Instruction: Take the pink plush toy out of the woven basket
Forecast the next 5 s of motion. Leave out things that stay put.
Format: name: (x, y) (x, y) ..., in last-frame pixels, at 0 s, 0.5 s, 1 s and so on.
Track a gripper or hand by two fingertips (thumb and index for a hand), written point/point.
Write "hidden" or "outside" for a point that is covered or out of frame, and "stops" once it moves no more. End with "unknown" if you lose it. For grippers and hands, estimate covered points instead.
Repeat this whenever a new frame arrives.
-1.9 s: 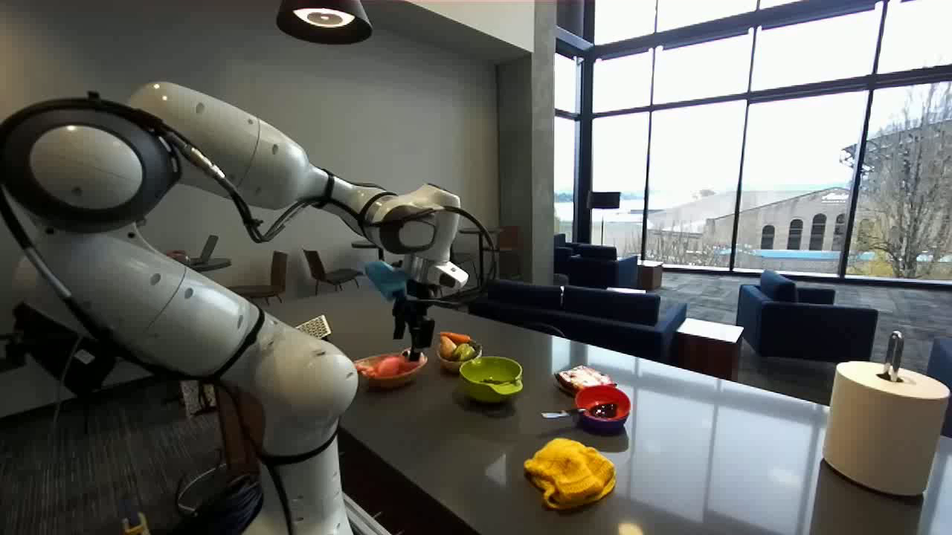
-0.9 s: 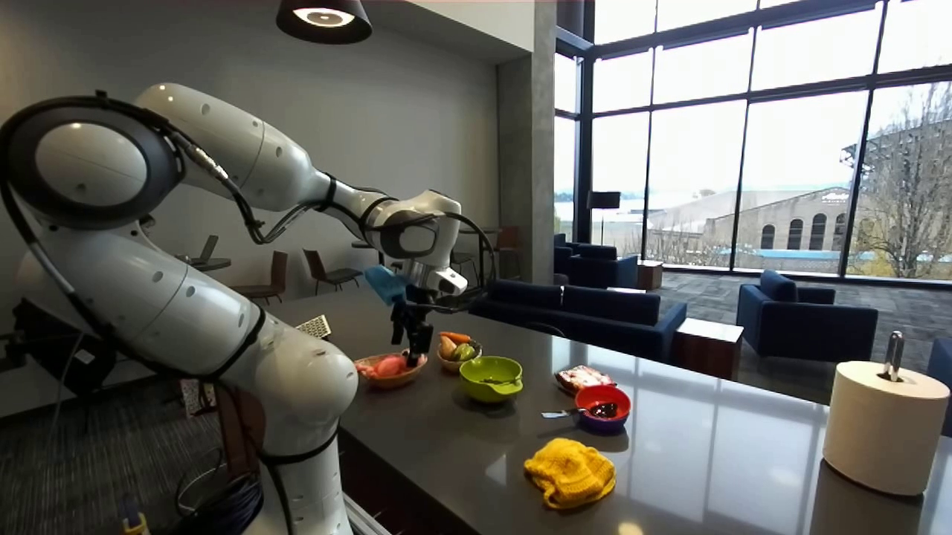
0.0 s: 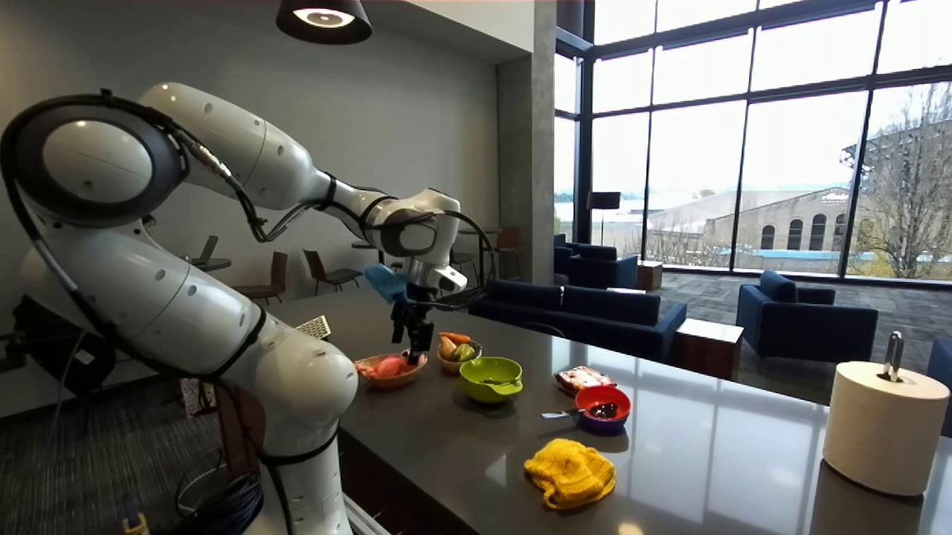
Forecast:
robot gripper: (396, 342)/(414, 361) (391, 345)/(411, 361) (404, 342)/(426, 356) (418, 338)/(438, 351) (413, 337)/(429, 352) (392, 336)/(409, 351) (376, 343)/(396, 358) (374, 353)/(396, 365) (378, 359)/(397, 369) (386, 357)/(401, 366) (392, 343)/(403, 351)

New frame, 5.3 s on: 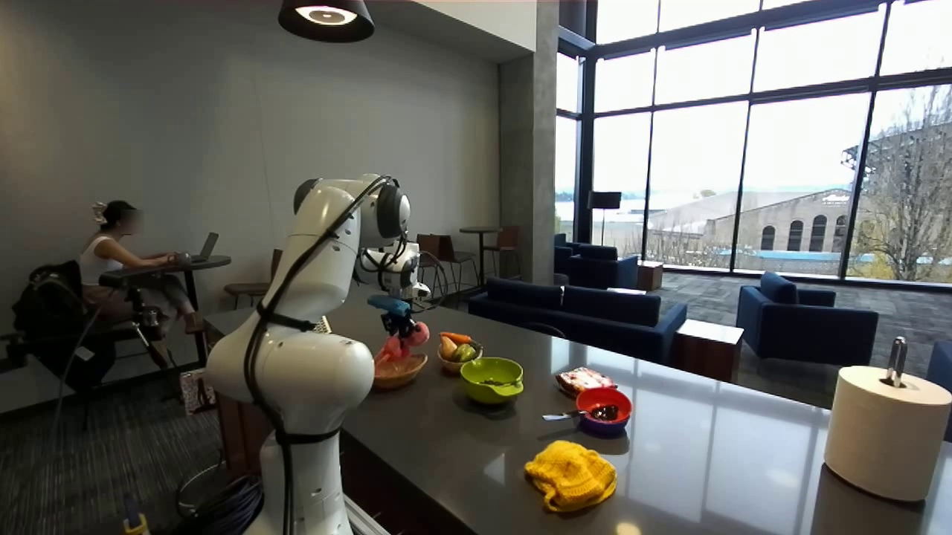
pink plush toy: (402, 342) (409, 325) (427, 322) (457, 323) (491, 330) (525, 333) (553, 323) (573, 312) (591, 304) (610, 296) (628, 298)
robot gripper: (396, 336)/(405, 343) (404, 318)/(413, 325) (422, 313)/(430, 320) (450, 314)/(457, 321) (483, 320)/(489, 327) (516, 323)/(521, 331) (543, 314)/(547, 323) (564, 302)/(568, 312) (584, 294)/(586, 305) (604, 286)/(604, 298) (622, 287)/(621, 299)

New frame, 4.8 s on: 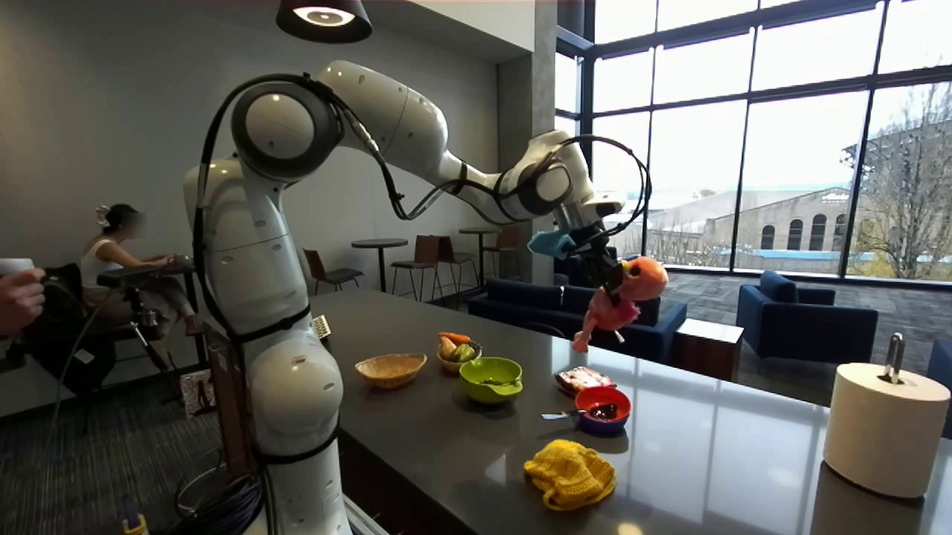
pink plush toy: (623, 296) (634, 302) (640, 300) (641, 299) (642, 297) (643, 297) (653, 309) (669, 326) (683, 350) (696, 379) (699, 400)
robot gripper: (617, 285)/(616, 297) (630, 290)/(628, 301) (635, 287)/(632, 299) (637, 285)/(634, 297) (638, 284)/(635, 296) (638, 284)/(635, 296) (649, 296)/(646, 308) (664, 314)/(661, 325) (679, 338)/(676, 350) (693, 366)/(691, 379) (696, 387)/(694, 400)
human hand: (15, 267)/(42, 273) (13, 257)/(40, 260) (10, 259)/(36, 262) (7, 342)/(23, 351) (3, 426)/(11, 440) (4, 434)/(10, 449) outside outside outside outside outside

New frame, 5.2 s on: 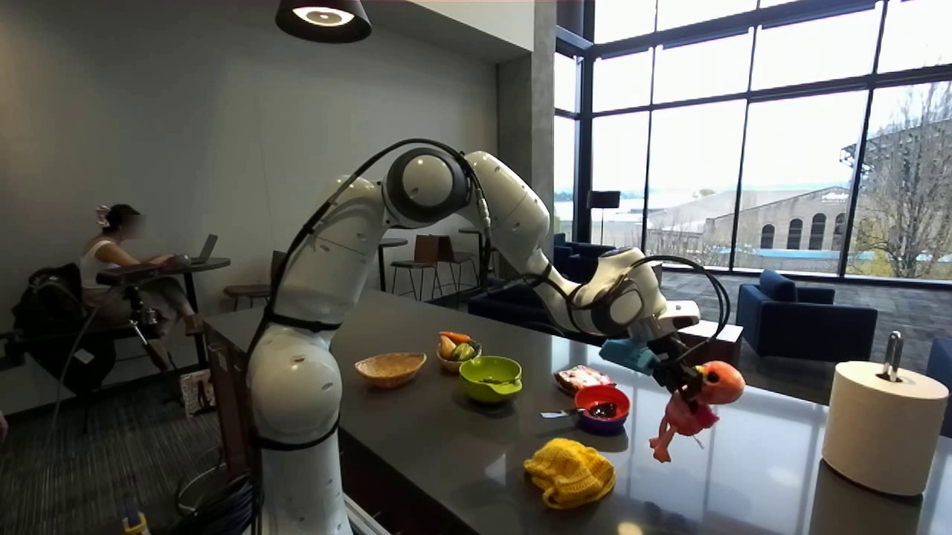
pink plush toy: (696, 406) (682, 421) (675, 429) (668, 436) (668, 441) (671, 445) (680, 452) (692, 469) (694, 478) stops
robot gripper: (693, 392)/(692, 406) (679, 406)/(676, 421) (672, 415)/(669, 429) (666, 423)/(664, 437) (668, 429)/(667, 444) (673, 430)/(672, 448) (679, 427)/(678, 448) (677, 417)/(676, 437) (653, 392)/(657, 411) (608, 371)/(623, 387) (554, 358)/(579, 369)

